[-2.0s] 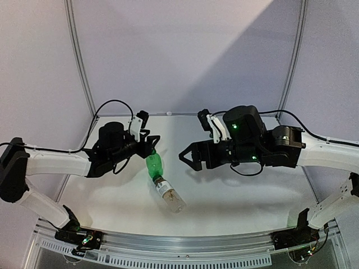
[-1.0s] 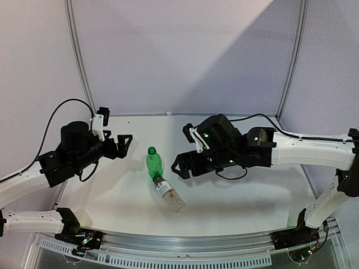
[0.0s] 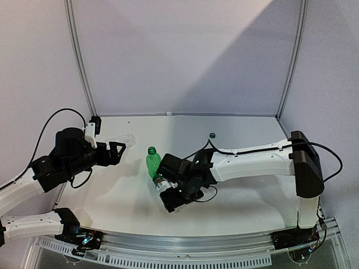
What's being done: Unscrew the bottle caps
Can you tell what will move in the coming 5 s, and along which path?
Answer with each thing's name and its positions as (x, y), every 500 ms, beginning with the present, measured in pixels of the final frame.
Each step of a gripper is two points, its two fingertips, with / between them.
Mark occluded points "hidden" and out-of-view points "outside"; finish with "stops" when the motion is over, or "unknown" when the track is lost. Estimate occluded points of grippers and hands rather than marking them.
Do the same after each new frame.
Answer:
clear Starbucks coffee bottle: (170, 195) (170, 195) (171, 194) (174, 192) (183, 184) (189, 162) (186, 130) (179, 113) stops
wide dark green bottle cap: (158, 178) (158, 178) (157, 179) (160, 177) (170, 167) (178, 141) (177, 102) (171, 81) (166, 78) stops
robot's left gripper: (106, 145)/(125, 146) (106, 146)/(125, 146) (107, 146)/(126, 147) (110, 148)/(129, 150) (119, 131)/(136, 136) (135, 106)/(148, 112) (160, 95)/(159, 99) (172, 102)/(170, 101) (179, 99)/(179, 98) (182, 101)/(182, 99) (182, 100)/(182, 98)
robot's right gripper: (166, 207)/(186, 198) (168, 206)/(186, 197) (171, 203)/(183, 195) (172, 202)/(182, 195) (184, 194)/(195, 188) (195, 177)/(207, 173) (186, 145)/(196, 143) (179, 128)/(189, 126) (174, 128)/(183, 126) (166, 120)/(185, 117) (167, 124)/(182, 121)

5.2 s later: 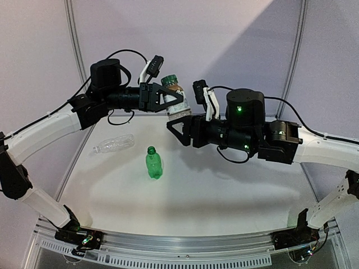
clear Starbucks coffee bottle: (178, 112) (178, 111) (180, 108) (180, 107) (176, 113) (178, 112) (182, 110) (184, 107) (180, 104) (169, 108) (164, 113)
wide dark green bottle cap: (169, 80) (170, 80) (171, 76) (168, 73) (161, 79) (164, 81) (168, 85) (171, 79) (166, 72) (154, 74) (146, 78)
robot's left gripper: (182, 100)/(182, 98) (181, 101)/(183, 99) (170, 95)/(173, 93) (163, 77)/(155, 76) (165, 77)/(162, 75) (167, 78)/(166, 75) (168, 86)/(173, 81) (172, 90)/(180, 78) (158, 70)/(153, 63) (154, 68)/(146, 69) (147, 72)/(138, 78)
robot's right gripper: (168, 125)/(182, 122) (170, 125)/(182, 123) (174, 121)/(185, 119) (174, 123)/(183, 119) (169, 131)/(177, 127) (173, 124)/(183, 120) (179, 125)/(192, 118) (179, 125)/(192, 119) (172, 121)/(183, 115) (162, 127)/(170, 121) (157, 134)/(164, 127)

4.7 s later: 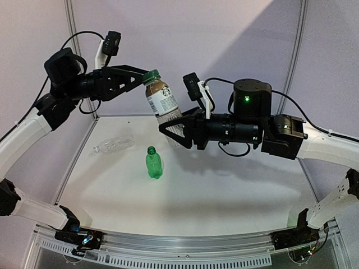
clear Starbucks coffee bottle: (166, 110) (162, 114) (161, 111) (161, 110) (160, 111) (160, 111) (164, 107) (168, 105) (168, 99) (174, 101) (169, 100)
wide dark green bottle cap: (150, 76) (144, 79) (144, 76) (145, 76) (144, 76) (144, 76) (148, 75) (152, 79) (153, 69) (160, 67) (156, 65)
robot's left gripper: (151, 74)/(141, 77) (147, 71)/(137, 78) (146, 69)/(136, 75) (151, 74)/(144, 77) (151, 74)/(144, 77) (151, 74)/(144, 76) (152, 75)/(149, 75) (154, 79)/(156, 75) (150, 82)/(155, 75) (137, 65)/(133, 64) (149, 62)/(140, 62)
robot's right gripper: (160, 129)/(168, 122) (157, 135)/(163, 129) (157, 133)/(163, 127) (156, 131)/(163, 125) (156, 132)/(162, 126) (156, 132)/(162, 126) (158, 126)/(167, 119) (165, 119)/(178, 110) (163, 115)/(176, 108) (166, 114)/(178, 108) (161, 118)/(171, 111)

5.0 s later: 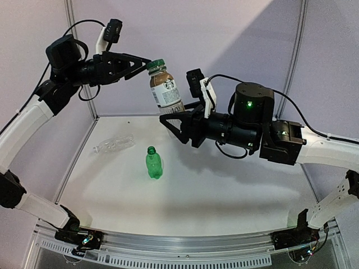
robot's left gripper: (150, 62)/(141, 62) (153, 63)/(145, 62) (155, 64)/(151, 63) (157, 62)/(154, 62) (160, 65)/(163, 62) (159, 67)/(163, 62) (161, 67)/(166, 60) (148, 58)/(144, 53) (155, 60)/(147, 59) (157, 61)/(152, 60) (158, 63)/(153, 61)
robot's right gripper: (161, 119)/(171, 112) (159, 120)/(169, 113) (159, 122)/(169, 114) (164, 116)/(175, 109) (168, 112)/(181, 106) (167, 112)/(180, 106) (166, 111)/(180, 105) (164, 116)/(176, 108) (163, 117)/(174, 110) stops

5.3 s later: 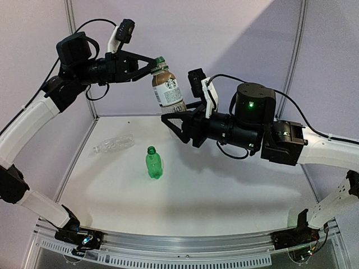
clear Starbucks coffee bottle: (171, 99) (173, 101) (178, 107) (183, 110) (185, 109) (189, 109) (191, 107) (188, 109) (176, 113) (165, 117) (164, 117)
wide dark green bottle cap: (156, 62) (158, 66) (147, 70) (137, 109) (136, 152) (139, 171) (140, 176) stops
robot's left gripper: (160, 64)/(155, 63) (159, 65)/(157, 64) (147, 68)/(151, 64) (132, 112)/(138, 110) (131, 159)/(137, 158) (130, 168)/(139, 168) (123, 157)/(136, 157) (108, 101)/(124, 101) (133, 82)/(129, 83) (148, 84)/(140, 83) (154, 88)/(150, 88)
robot's right gripper: (162, 118)/(173, 111) (163, 118)/(174, 111) (170, 122)/(182, 116) (176, 124)/(189, 118) (177, 125)/(190, 120) (180, 125)/(192, 121) (182, 123)/(195, 118) (181, 123)/(194, 118) (167, 132)/(177, 125) (159, 134)/(169, 127) (157, 135)/(167, 128)

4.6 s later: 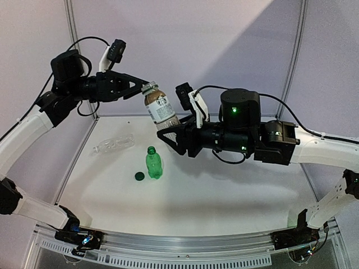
clear Starbucks coffee bottle: (164, 117) (164, 117) (164, 118) (151, 108) (131, 127) (125, 148) (125, 152) stops
robot's left gripper: (150, 85)/(142, 84) (154, 89)/(151, 89) (155, 90)/(153, 90) (147, 82)/(151, 82) (117, 110)/(126, 110) (112, 134)/(121, 134) (113, 137)/(121, 137) (111, 139)/(126, 139) (102, 128)/(122, 127) (72, 82)/(96, 78) (66, 80)/(90, 77)
robot's right gripper: (158, 134)/(168, 127) (157, 135)/(167, 128) (157, 136)/(168, 129) (158, 134)/(182, 123) (173, 131)/(198, 123) (173, 130)/(199, 123) (174, 132)/(199, 124) (174, 132)/(200, 124) (178, 126)/(205, 119) (193, 75)/(225, 80) (215, 66)/(245, 74)

